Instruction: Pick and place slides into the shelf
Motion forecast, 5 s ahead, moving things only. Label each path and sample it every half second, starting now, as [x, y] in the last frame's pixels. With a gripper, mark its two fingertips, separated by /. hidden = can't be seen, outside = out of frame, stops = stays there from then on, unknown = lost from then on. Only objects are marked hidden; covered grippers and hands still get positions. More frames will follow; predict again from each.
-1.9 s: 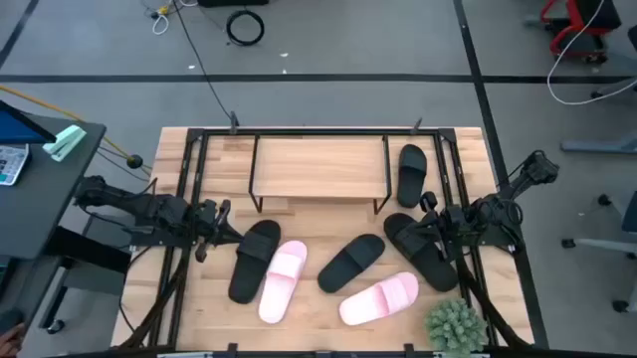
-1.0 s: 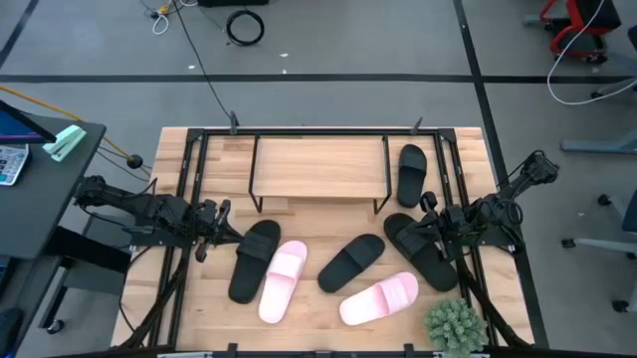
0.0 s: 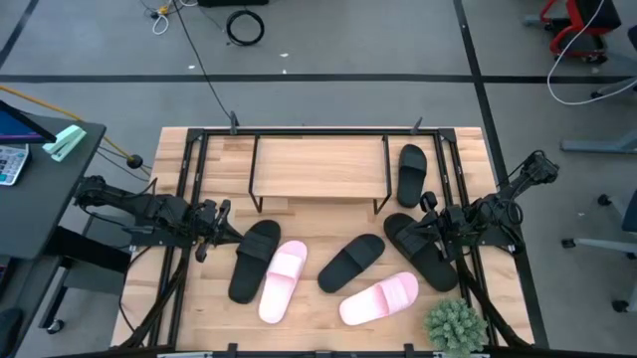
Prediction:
pink slide sandal: [283, 281] [283, 281] [283, 281] [283, 281] [283, 281] [283, 281] [283, 281] [283, 281] [283, 281] [283, 281] [289, 267]
robot's left gripper: [244, 240]/[243, 242] [244, 240]/[243, 242] [244, 240]/[243, 242] [244, 240]/[243, 242] [244, 240]/[243, 242] [244, 240]/[243, 242] [244, 240]/[243, 242] [246, 233]/[245, 235] [256, 226]/[252, 238] [284, 271]/[282, 280] [290, 257]/[289, 269]

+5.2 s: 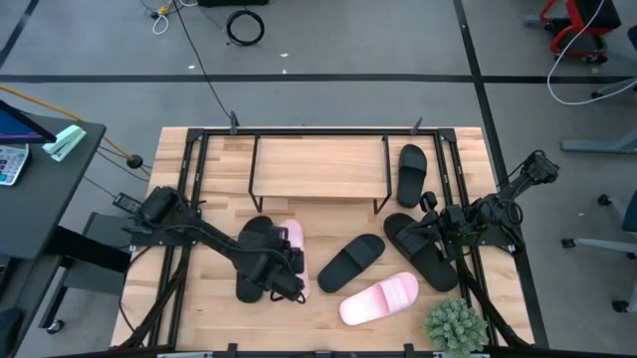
pink slide sandal: [293, 260] [294, 250] [295, 252] [293, 234] [290, 195] [284, 170] [276, 167] [267, 165] stops
robot's left gripper: [290, 247]/[290, 257] [291, 236]/[292, 237] [300, 258]/[300, 258] [295, 205]/[296, 205] [288, 156]/[288, 156] [273, 154]/[273, 154] [266, 152]/[266, 152] [262, 147]/[265, 154] [263, 146]/[267, 158] [280, 146]/[285, 159] [284, 147]/[290, 162]
robot's right gripper: [406, 231]/[406, 230] [406, 231]/[406, 230] [406, 231]/[406, 230] [406, 231]/[406, 230] [405, 232]/[405, 231] [405, 232]/[405, 231] [405, 232]/[405, 231] [405, 232]/[405, 231] [405, 232]/[405, 231] [405, 232]/[405, 231] [419, 237]/[419, 237]

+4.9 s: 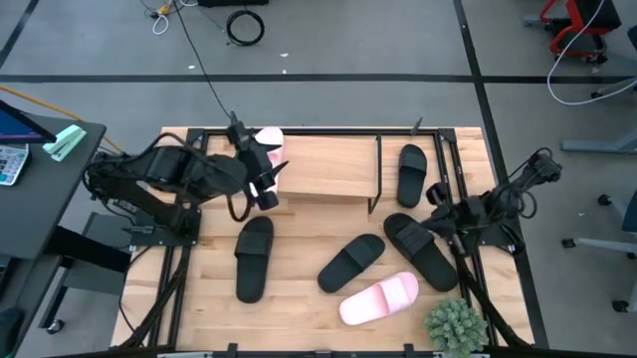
pink slide sandal: [379, 299] [379, 299] [379, 299] [379, 299] [379, 299] [379, 298] [379, 297] [379, 296] [384, 296] [393, 296] [394, 299]
robot's left gripper: [283, 146]/[289, 160] [291, 160]/[296, 174] [291, 169]/[295, 181] [288, 171]/[291, 181] [289, 171]/[291, 180] [289, 171]/[291, 180] [288, 171]/[291, 180] [288, 171]/[291, 180] [287, 171]/[289, 180] [287, 171]/[289, 180] [307, 215]/[307, 223]
robot's right gripper: [421, 228]/[421, 227] [377, 294]/[377, 293] [374, 314]/[373, 312] [386, 302]/[388, 291] [381, 295]/[382, 281] [381, 294]/[382, 281] [377, 290]/[377, 277] [378, 288]/[379, 275] [387, 287]/[387, 275] [397, 294]/[398, 280] [407, 307]/[412, 294]

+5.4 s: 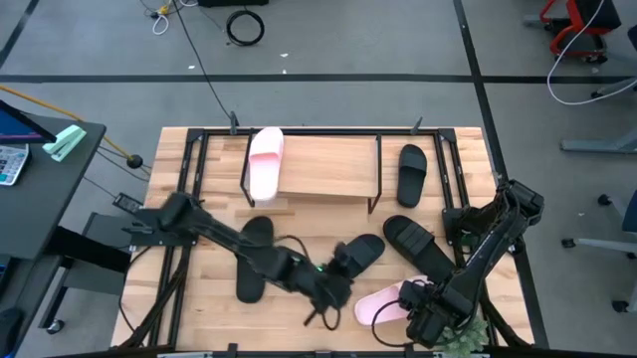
pink slide sandal: [394, 300] [394, 300] [394, 300] [394, 300] [394, 300] [394, 300] [394, 300] [394, 300] [394, 300] [391, 296] [363, 297]
robot's left gripper: [361, 273]/[357, 280] [376, 290]/[372, 296] [357, 313]/[351, 319] [360, 319]/[353, 325] [364, 317]/[357, 323] [366, 315]/[359, 321] [364, 315]/[359, 321] [361, 317]/[356, 323] [363, 312]/[359, 318] [366, 319]/[366, 319] [349, 320]/[349, 320]
robot's right gripper: [421, 317]/[426, 304] [421, 309]/[425, 296] [413, 302]/[417, 289] [408, 301]/[412, 288] [408, 301]/[412, 288] [407, 301]/[411, 288] [407, 301]/[411, 288] [406, 300]/[410, 287] [406, 300]/[410, 287] [406, 300]/[410, 287] [400, 296]/[404, 283]

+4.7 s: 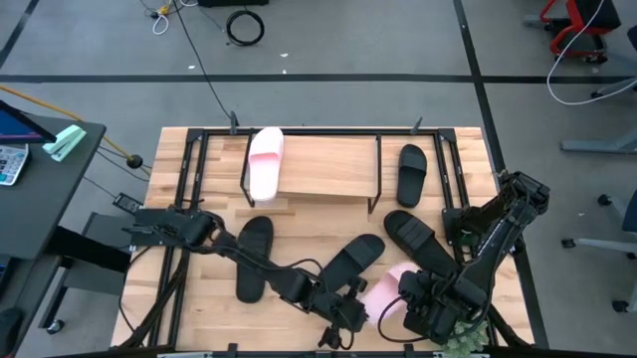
pink slide sandal: [389, 294] [351, 283] [333, 205] [305, 165] [298, 162] stops
robot's left gripper: [368, 317]/[367, 318] [340, 311]/[340, 311] [330, 232]/[331, 232] [316, 187]/[316, 187] [299, 189]/[300, 192] [292, 198]/[294, 207] [310, 238]/[309, 244] [297, 266]/[296, 274] [291, 281]/[293, 290] [315, 273]/[315, 280] [336, 253]/[333, 264]
robot's right gripper: [405, 299]/[409, 286] [404, 302]/[408, 288] [405, 305]/[408, 290] [403, 303]/[406, 288] [403, 303]/[406, 288] [401, 308]/[404, 293] [398, 305]/[401, 290] [402, 291]/[405, 278] [396, 283]/[401, 270] [390, 282]/[395, 270] [389, 280]/[393, 267]

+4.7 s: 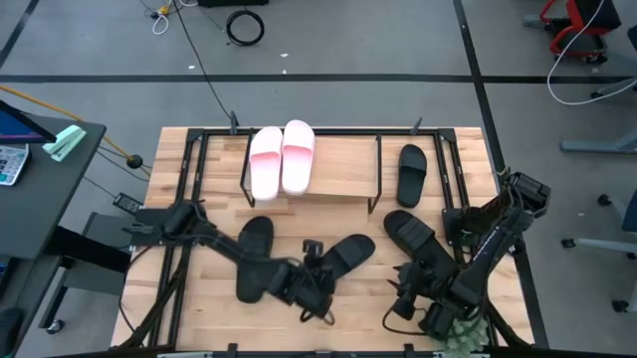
small black slide sandal: [340, 262] [340, 262] [342, 260] [344, 257] [347, 238] [349, 219] [341, 188] [331, 163] [324, 170] stops
robot's left gripper: [329, 261]/[328, 270] [336, 255]/[332, 266] [346, 244]/[344, 255] [352, 240]/[351, 248] [346, 258]/[346, 258] [343, 213]/[343, 214] [331, 149]/[331, 150] [320, 143]/[321, 146] [319, 149]/[322, 157] [320, 159]/[324, 172] [311, 239]/[312, 252]
robot's right gripper: [388, 280]/[393, 268] [389, 280]/[393, 267] [389, 280]/[393, 267] [388, 280]/[393, 268] [389, 282]/[394, 270] [393, 287]/[398, 275] [393, 288]/[397, 275] [393, 288]/[397, 276] [393, 289]/[397, 276] [394, 290]/[398, 277] [396, 296]/[400, 283]

